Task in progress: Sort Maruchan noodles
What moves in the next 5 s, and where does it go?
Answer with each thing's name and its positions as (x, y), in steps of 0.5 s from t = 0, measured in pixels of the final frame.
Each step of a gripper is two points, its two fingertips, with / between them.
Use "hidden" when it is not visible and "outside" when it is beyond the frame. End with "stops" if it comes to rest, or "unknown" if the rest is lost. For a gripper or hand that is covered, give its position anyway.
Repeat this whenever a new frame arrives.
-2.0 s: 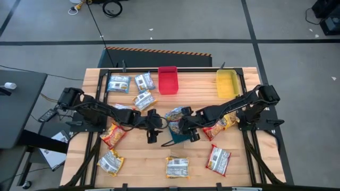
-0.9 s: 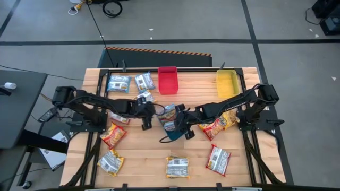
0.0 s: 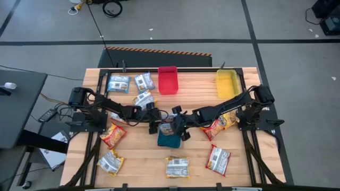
blue noodle packet: (169, 119) (175, 118) stops
blue noodle packet: (119, 84) (119, 84) (119, 84) (119, 84) (118, 82) (120, 84) (135, 96) (151, 108) (156, 113) (159, 116) (161, 116)
robot's left gripper: (161, 116)/(161, 122) (156, 115)/(158, 121) (151, 97)/(154, 102) (125, 86)/(128, 91) (117, 87)/(119, 92) (119, 88)/(119, 89) (128, 92)/(128, 92) (140, 104)/(140, 105) (148, 117)/(148, 117) (152, 115)/(152, 115) (153, 111)/(153, 111)
robot's right gripper: (171, 125)/(171, 123) (176, 126)/(175, 123) (176, 129)/(175, 122) (186, 136)/(185, 127) (186, 137)/(185, 129) (187, 139)/(186, 131) (181, 136)/(180, 128) (178, 133)/(177, 125) (168, 125)/(168, 113) (162, 133)/(159, 118) (158, 124)/(159, 109)

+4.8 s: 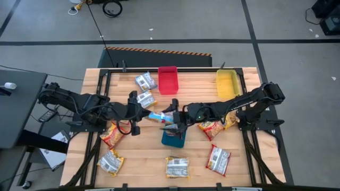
teal plastic bin: (175, 133) (175, 133) (175, 133) (176, 133) (179, 133) (181, 132) (183, 131) (181, 127) (180, 126) (180, 127) (180, 129)
blue noodle packet: (175, 119) (176, 119) (176, 119) (176, 119) (178, 118) (179, 117) (181, 116) (180, 112) (180, 111) (179, 113) (179, 116)
blue noodle packet: (173, 129) (174, 129) (174, 129) (176, 128) (178, 127) (180, 125) (182, 124) (181, 120) (180, 119) (180, 121) (180, 123)
blue noodle packet: (160, 117) (161, 115) (161, 113) (165, 115) (173, 122) (182, 128) (187, 132) (182, 129) (180, 128) (180, 129) (181, 131)
robot's left gripper: (153, 112)/(153, 113) (153, 110)/(153, 111) (153, 109)/(153, 110) (138, 102)/(139, 106) (151, 119)/(152, 123) (159, 126)/(160, 131) (164, 131)/(164, 135) (165, 126)/(165, 130) (165, 116)/(166, 120) (168, 109)/(169, 113) (171, 99)/(172, 103)
robot's right gripper: (159, 128)/(158, 113) (158, 121)/(159, 107) (159, 115)/(159, 110) (170, 124)/(170, 119) (176, 138)/(176, 133) (181, 141)/(181, 136) (187, 137)/(187, 132) (182, 133)/(181, 128) (179, 129)/(179, 123) (180, 135)/(179, 129) (182, 141)/(181, 136)

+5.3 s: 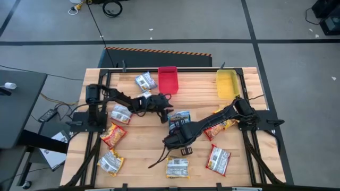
robot's left gripper: (173, 107)/(174, 111) (174, 116)/(174, 120) (175, 113)/(175, 117) (171, 117)/(171, 121) (164, 114)/(164, 118) (153, 104)/(154, 108) (139, 86)/(142, 91) (138, 85)/(136, 92) (142, 81)/(139, 87) (143, 83)/(142, 85) (136, 87)/(136, 87)
robot's right gripper: (181, 139)/(180, 134) (183, 134)/(183, 129) (180, 133)/(180, 128) (179, 133)/(180, 128) (177, 131)/(177, 123) (175, 130)/(175, 122) (178, 125)/(178, 116) (188, 122)/(190, 113) (194, 123)/(196, 115) (193, 124)/(194, 116) (191, 120)/(192, 112)

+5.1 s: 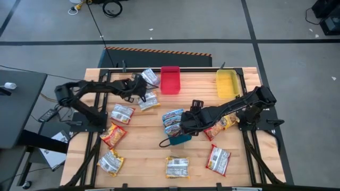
blue noodle packet: (150, 78) (149, 78) (149, 78) (149, 80) (148, 82) (148, 96) (147, 113) (152, 121) (159, 123) (173, 126) (175, 129)
robot's left gripper: (136, 85)/(136, 85) (141, 82)/(139, 87) (146, 78)/(142, 84) (141, 79)/(140, 81) (139, 83)/(139, 83) (139, 93)/(139, 93) (141, 114)/(141, 114) (154, 121)/(154, 121) (156, 120)/(156, 121) (151, 109)/(150, 116) (152, 109)/(153, 115)
robot's right gripper: (190, 119)/(191, 111) (190, 121)/(191, 113) (190, 122)/(191, 114) (190, 123)/(192, 115) (189, 119)/(191, 110) (180, 112)/(182, 102) (167, 122)/(166, 107) (163, 128)/(161, 111) (163, 125)/(162, 118) (178, 131)/(177, 125) (181, 138)/(180, 133)

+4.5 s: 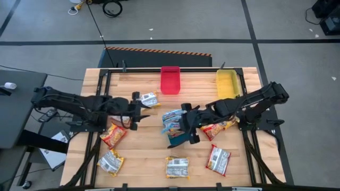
teal plastic bin: (176, 131) (177, 130) (177, 130) (178, 129) (180, 128) (180, 130) (181, 131) (184, 130) (186, 130) (184, 130) (182, 130)
blue noodle packet: (173, 116) (172, 115) (172, 115) (172, 114) (173, 113) (177, 114) (180, 115) stops
blue noodle packet: (174, 123) (174, 122) (174, 121) (175, 120) (176, 119) (178, 120) (180, 121) stops
blue noodle packet: (175, 129) (176, 128) (176, 128) (177, 127) (179, 125) (179, 127) (179, 129) (183, 128) (185, 128) (183, 128) (180, 128)
blue noodle packet: (173, 126) (175, 129) (177, 132) (179, 132) (183, 131) (181, 135) (181, 137) (185, 136) (187, 136) (185, 136) (183, 137)
robot's left gripper: (151, 109)/(150, 116) (152, 109)/(153, 115) (151, 108)/(152, 115) (152, 108)/(152, 115) (154, 122)/(154, 129) (166, 124)/(166, 130) (168, 118)/(168, 125) (168, 121)/(168, 127) (169, 121)/(170, 127) (169, 121)/(169, 127) (170, 128)/(170, 134)
robot's right gripper: (178, 131)/(177, 125) (181, 138)/(180, 133) (183, 136)/(182, 132) (187, 134)/(185, 130) (191, 134)/(188, 130) (185, 140)/(182, 136) (185, 135)/(183, 131) (194, 135)/(192, 130) (187, 140)/(185, 136) (185, 140)/(182, 131) (202, 132)/(201, 123)

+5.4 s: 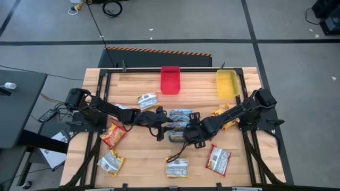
teal plastic bin: (180, 129) (180, 129) (180, 129) (176, 129) (173, 129) (169, 129) (166, 131) (164, 131) (165, 131) (168, 131) (171, 132)
blue noodle packet: (181, 114) (181, 114) (181, 114) (178, 113) (175, 113) (171, 114) (167, 115) (166, 115) (166, 115) (167, 116) (171, 116)
blue noodle packet: (180, 119) (180, 119) (180, 119) (177, 119) (174, 119) (170, 120) (166, 121) (165, 121) (165, 121) (167, 122) (170, 122)
blue noodle packet: (178, 127) (177, 127) (180, 127) (176, 127) (172, 126) (168, 127) (165, 128) (163, 128) (164, 129) (166, 129) (169, 129)
blue noodle packet: (180, 136) (179, 136) (180, 136) (175, 136) (171, 135) (167, 136) (164, 138) (161, 137) (163, 137) (167, 138) (170, 138)
robot's left gripper: (174, 122)/(174, 129) (164, 118)/(165, 125) (174, 124)/(174, 128) (167, 120)/(167, 121) (157, 124)/(157, 128) (162, 126)/(162, 130) (155, 124)/(155, 128) (151, 123)/(151, 128) (150, 122)/(151, 128) (156, 126)/(157, 132) (159, 123)/(159, 129)
robot's right gripper: (192, 133)/(191, 125) (199, 132)/(197, 124) (193, 136)/(191, 128) (199, 132)/(198, 124) (194, 126)/(194, 118) (183, 124)/(182, 116) (183, 126)/(182, 118) (183, 126)/(182, 118) (183, 126)/(182, 119) (188, 129)/(188, 121) (191, 131)/(191, 123)

